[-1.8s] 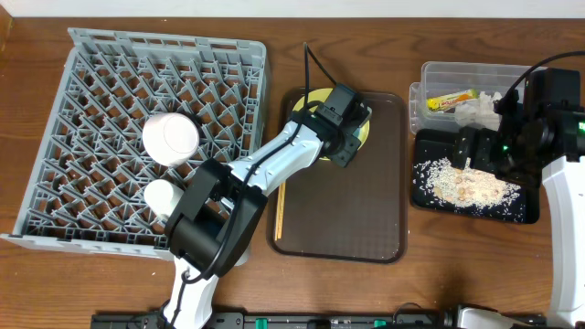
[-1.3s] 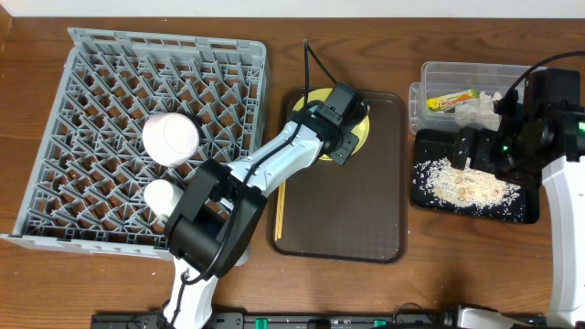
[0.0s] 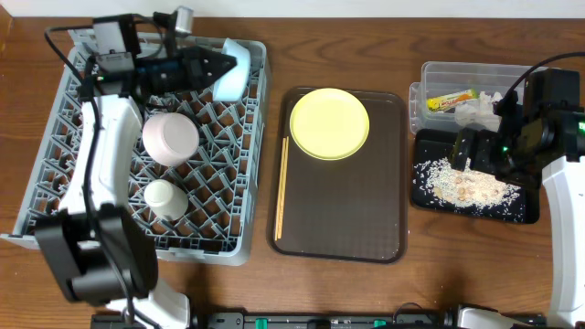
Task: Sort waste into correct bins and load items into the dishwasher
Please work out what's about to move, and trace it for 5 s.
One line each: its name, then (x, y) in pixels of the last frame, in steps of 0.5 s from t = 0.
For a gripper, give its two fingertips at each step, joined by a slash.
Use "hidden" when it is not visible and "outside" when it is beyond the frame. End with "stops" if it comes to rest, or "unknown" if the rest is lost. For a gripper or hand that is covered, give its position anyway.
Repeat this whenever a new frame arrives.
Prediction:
light blue bowl: (232, 70) (218, 81) (209, 89) (205, 92) stops
wooden chopstick: (283, 188) (283, 188) (283, 188) (283, 188) (283, 188) (283, 188) (283, 188) (283, 188) (285, 188) (288, 188) (297, 187)
left gripper: (235, 58)/(236, 64) (208, 64)/(209, 71) (186, 62)/(185, 77) (180, 51)/(175, 83) (243, 122)/(273, 140) (280, 174)/(315, 180) (286, 185)/(317, 187) (285, 186)/(318, 187) (285, 186)/(318, 187) (285, 186)/(318, 187) (294, 186)/(305, 187)

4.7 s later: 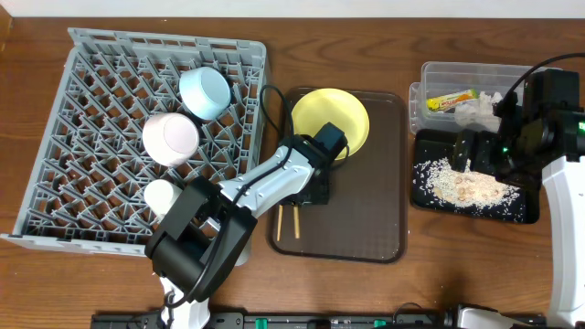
wooden chopstick: (294, 187) (299, 187) (289, 171) (250, 146) (241, 154) (237, 172) stops
wooden chopstick: (282, 189) (282, 189) (282, 189) (282, 189) (282, 189) (282, 189) (282, 189) (284, 190) (289, 192) (280, 186) (246, 165)
left gripper: (292, 186)/(308, 187) (296, 186)/(303, 187) (286, 177)/(292, 178) (244, 159)/(250, 160) (236, 157)/(247, 158) (242, 161)/(261, 163) (267, 172)/(289, 175) (280, 179)/(301, 181) (287, 182)/(299, 184) (277, 177)/(284, 178) (244, 160)/(250, 161)

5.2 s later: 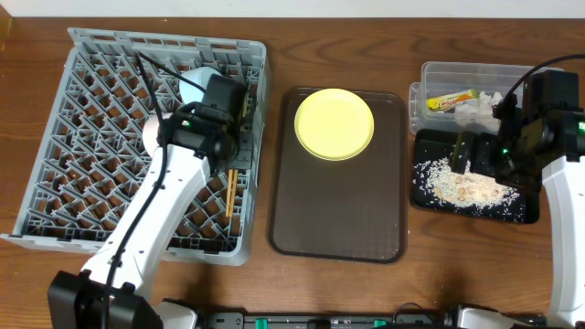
wooden chopstick: (233, 157) (233, 178) stops
yellow plate: (334, 124) (334, 124) (334, 124) (334, 124) (334, 125) (333, 139) (329, 148) (317, 135) (294, 95) (277, 101) (260, 107)
left gripper: (230, 154)/(237, 154) (227, 144)/(247, 147) (248, 108)/(278, 116) (324, 121)/(350, 139) (346, 147)/(365, 163) (351, 164)/(360, 172) (353, 170)/(360, 176) (343, 157)/(349, 163) (314, 122)/(321, 128) (292, 109)/(296, 115) (269, 96)/(272, 103)

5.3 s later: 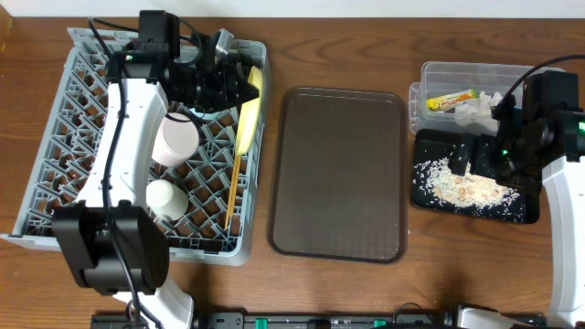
left gripper: (256, 89)/(257, 95) (248, 89)/(250, 105) (211, 125)/(237, 139) (161, 177)/(221, 181) (137, 200)/(210, 200) (117, 219)/(201, 216) (117, 219)/(201, 216) (117, 219)/(201, 216) (117, 219)/(201, 216) (124, 214)/(202, 211) (141, 202)/(204, 198)
right gripper: (459, 163)/(507, 172) (459, 150)/(507, 159) (452, 157)/(502, 164) (443, 176)/(497, 181) (448, 189)/(505, 192) (449, 198)/(510, 199) (438, 190)/(498, 186) (427, 184)/(485, 178) (420, 188)/(474, 183) stops

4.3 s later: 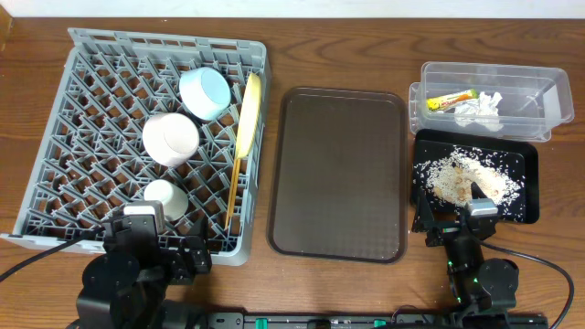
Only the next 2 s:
left gripper: (117, 219)/(201, 216) (134, 207)/(203, 203) (152, 195)/(206, 191) (163, 187)/(211, 184) (164, 187)/(212, 185)

